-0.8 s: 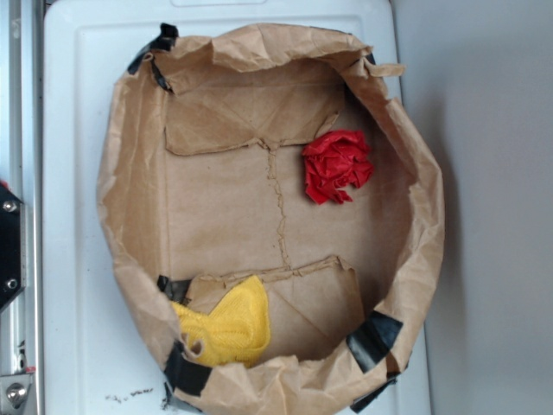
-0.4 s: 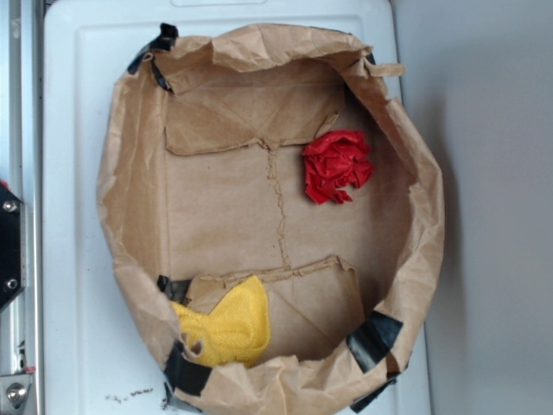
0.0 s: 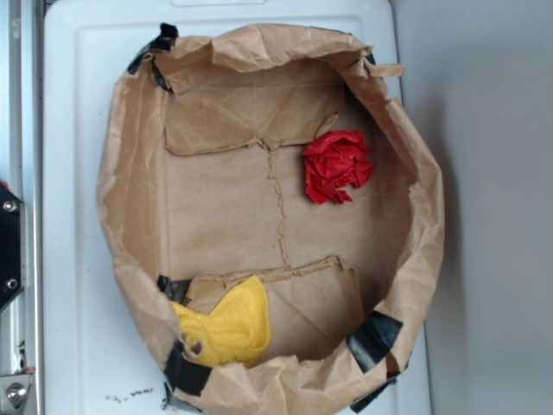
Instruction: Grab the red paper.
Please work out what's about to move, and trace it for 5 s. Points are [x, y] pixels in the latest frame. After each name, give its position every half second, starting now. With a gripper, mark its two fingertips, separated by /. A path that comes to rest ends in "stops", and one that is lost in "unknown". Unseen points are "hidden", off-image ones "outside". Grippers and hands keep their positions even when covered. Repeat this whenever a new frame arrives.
crumpled red paper: [337, 166] [337, 166] [337, 166] [337, 166] [337, 166] [337, 166] [339, 166] [351, 169] [357, 175] [345, 188] [305, 196]
black robot gripper: outside outside [55, 220]/[57, 324] [144, 179]/[144, 277] [235, 124]/[238, 214] [287, 104]/[292, 188] [318, 116]/[324, 194] [345, 132]/[350, 201] [353, 147]/[357, 201] [342, 165]/[343, 210] [295, 167]/[289, 212]

